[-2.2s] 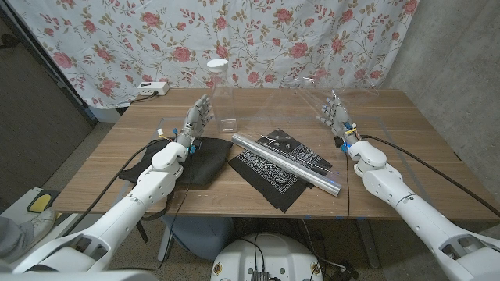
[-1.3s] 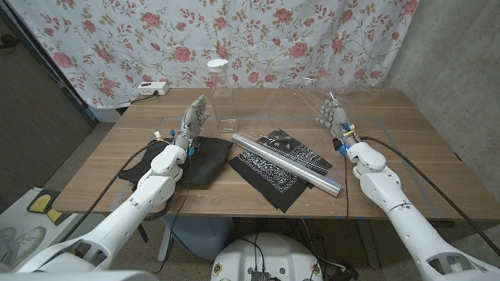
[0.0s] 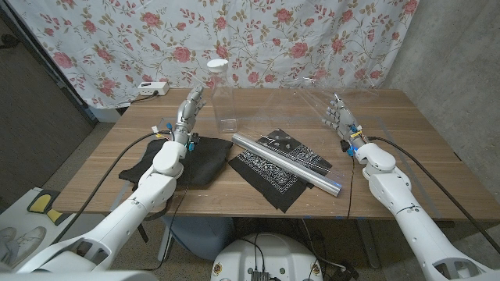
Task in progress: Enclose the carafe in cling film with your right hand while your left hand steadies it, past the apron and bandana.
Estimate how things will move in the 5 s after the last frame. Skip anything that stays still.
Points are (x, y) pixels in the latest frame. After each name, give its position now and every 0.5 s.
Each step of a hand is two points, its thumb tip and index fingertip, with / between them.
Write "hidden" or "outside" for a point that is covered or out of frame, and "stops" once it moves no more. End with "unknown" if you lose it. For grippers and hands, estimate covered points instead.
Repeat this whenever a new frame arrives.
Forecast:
left robot hand: (202, 88)/(198, 84) (198, 84)/(195, 80) (200, 77)/(195, 72) (202, 72)/(195, 64) (204, 67)/(195, 58) (205, 63)/(195, 53) (207, 59)/(195, 49) (210, 55)/(196, 43) (211, 52)/(198, 37) (212, 50)/(198, 34) (216, 49)/(202, 29)
right robot hand: (331, 101)/(335, 94) (330, 101)/(335, 94) (331, 100)/(336, 93) (332, 100)/(336, 93) (330, 101)/(334, 94) (327, 103)/(330, 95) (323, 106)/(327, 95) stops

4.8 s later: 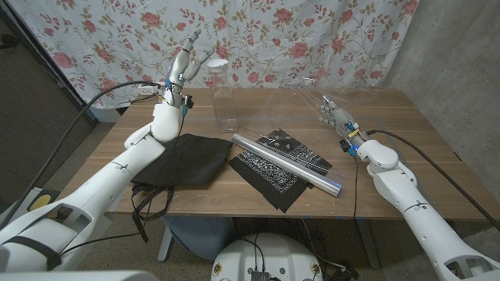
left robot hand: (214, 49)/(200, 30) (218, 48)/(205, 27) (221, 47)/(208, 25) (224, 46)/(210, 24) (227, 45)/(214, 23) (230, 46)/(218, 21) (233, 46)/(221, 19) (235, 48)/(225, 20) (237, 50)/(228, 22) (239, 55)/(231, 26) (239, 61)/(233, 30)

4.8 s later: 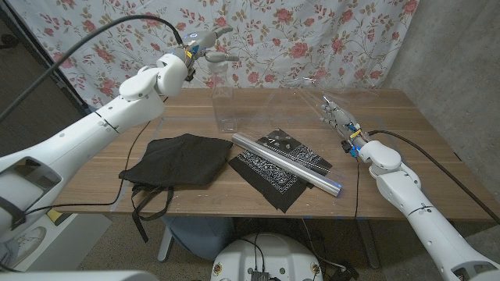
left robot hand: (239, 59)/(233, 29) (238, 63)/(234, 33) (237, 67)/(235, 37) (236, 70)/(236, 40) (235, 73)/(237, 43) (236, 77)/(237, 46) (235, 79)/(237, 48) (232, 79)/(235, 51) (233, 82)/(236, 55) (233, 85)/(239, 61) (230, 87)/(240, 66)

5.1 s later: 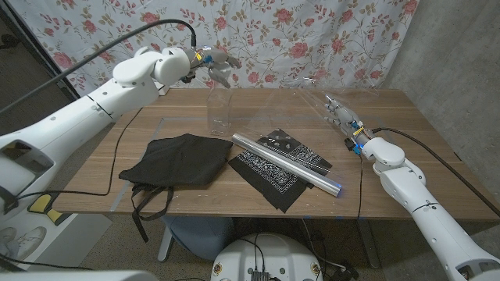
clear carafe with white lid: (220, 101) (219, 100) (219, 98) (219, 97) (222, 93) (224, 91) (227, 90) (230, 90) (233, 89) (233, 86) (232, 84)
left robot hand: (230, 87)/(240, 66) (230, 88)/(238, 67) (230, 89)/(237, 67) (231, 89)/(236, 66) (232, 85)/(234, 61) (234, 82)/(232, 58) (235, 80)/(230, 54) (236, 78)/(227, 49) (236, 75)/(223, 45) (230, 74)/(214, 45) (224, 71)/(203, 46)

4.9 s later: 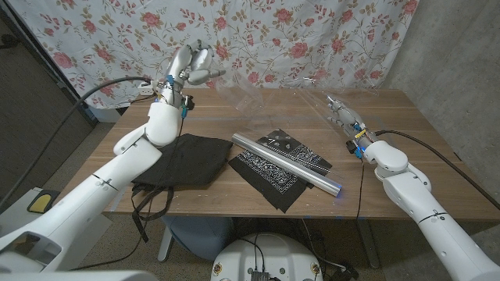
clear carafe with white lid: (232, 84) (231, 83) (229, 81) (226, 80) (224, 79) (222, 78) stops
left robot hand: (225, 72)/(205, 45) (218, 70)/(195, 48) (211, 68)/(186, 50) (204, 65)/(182, 53) (201, 65)/(180, 57) (197, 66)/(179, 62) (194, 67)/(178, 66) stops
right robot hand: (329, 105)/(328, 97) (331, 105)/(330, 97) (332, 106)/(330, 97) (330, 106)/(329, 98) (329, 106)/(328, 98) (329, 107)/(328, 98) (329, 107)/(327, 98) (329, 108)/(326, 100) (329, 110)/(325, 102) (328, 111)/(326, 104) (325, 110)/(330, 107)

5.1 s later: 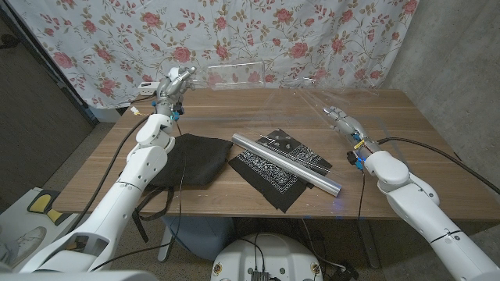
right robot hand: (324, 110)/(330, 108) (320, 116)/(328, 113) (315, 122)/(326, 118) (312, 127)/(325, 122) (308, 131)/(323, 124) (306, 136)/(322, 128) (305, 141)/(323, 131) (305, 145)/(322, 133) (303, 149)/(319, 136) (302, 152)/(316, 139) (298, 155)/(313, 142)

